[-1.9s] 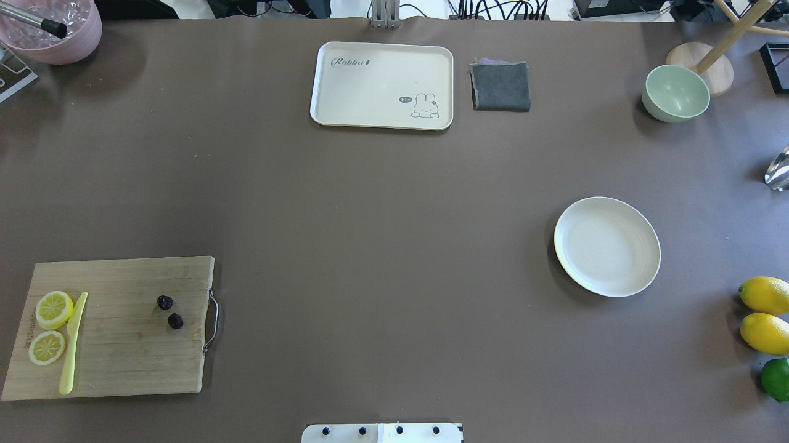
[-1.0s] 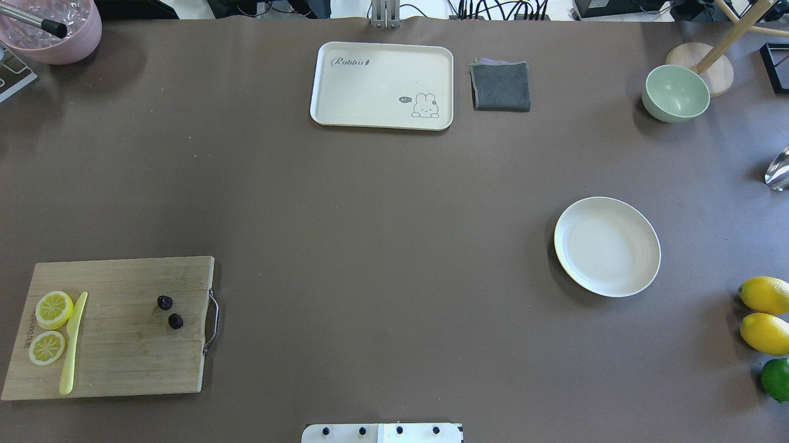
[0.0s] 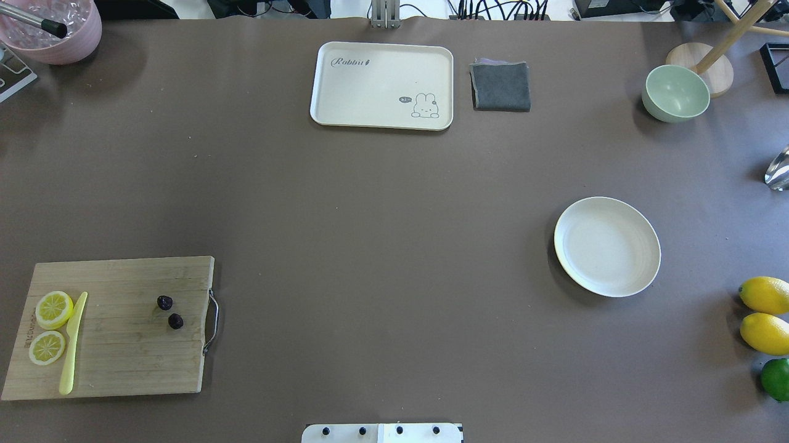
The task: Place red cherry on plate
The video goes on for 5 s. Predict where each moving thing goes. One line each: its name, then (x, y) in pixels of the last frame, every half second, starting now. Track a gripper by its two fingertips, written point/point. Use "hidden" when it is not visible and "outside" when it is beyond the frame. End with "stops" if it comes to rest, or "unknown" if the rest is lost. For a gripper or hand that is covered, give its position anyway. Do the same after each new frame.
white round plate: (607, 246) (607, 246) (607, 246) (607, 246) (607, 246) (604, 247) (577, 236) (512, 229) (448, 235) (412, 260) (382, 281)
robot's left gripper: outside outside outside outside outside outside outside outside (5, 236)/(46, 240) (70, 271)/(116, 272) (127, 300)/(172, 299)
robot's right gripper: outside outside (759, 205)/outside (683, 205)/(718, 206) (639, 227)/(670, 228) (633, 240)/(648, 240) (630, 237)/(632, 237) (562, 224)/(564, 225) (479, 246)/(480, 246) (439, 278)/(441, 279) (429, 288)/(432, 289)

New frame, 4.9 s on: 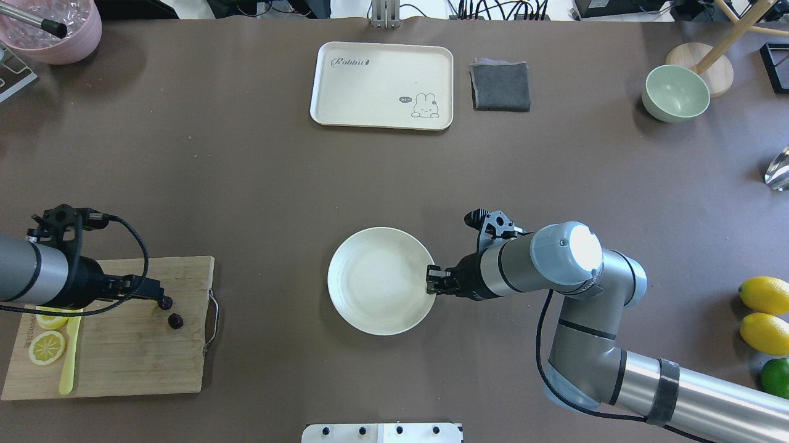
pair of dark red cherries: (170, 311) (170, 311) (170, 311) (170, 311) (205, 301) (295, 285) (355, 278) (371, 279) stops
robot's left gripper: (121, 297)/(166, 296) (138, 303)/(179, 302) (153, 302)/(179, 302) (163, 301)/(179, 301) (191, 290)/(196, 290) (279, 264)/(285, 264) (343, 272)/(348, 272) (363, 270)/(370, 269) (303, 259)/(348, 256) (179, 224)/(229, 231) (15, 199)/(64, 215)
robot's right gripper: (429, 289)/(433, 289) (427, 271)/(452, 278) (451, 252)/(489, 266) (504, 228)/(541, 246) (576, 211)/(612, 227) (696, 222)/(729, 227) (769, 242)/outside (784, 248)/outside (786, 247)/outside outside outside

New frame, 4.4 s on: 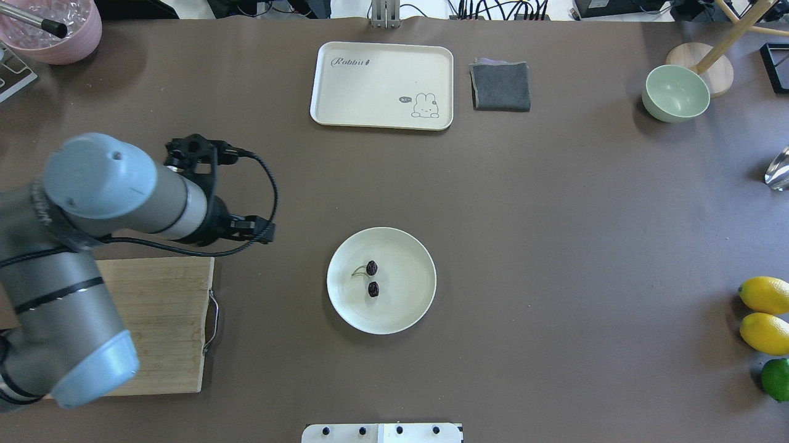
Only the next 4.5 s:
robot's left gripper: (214, 234)/(265, 238) (57, 201)/(107, 215) outside outside outside outside outside outside stops

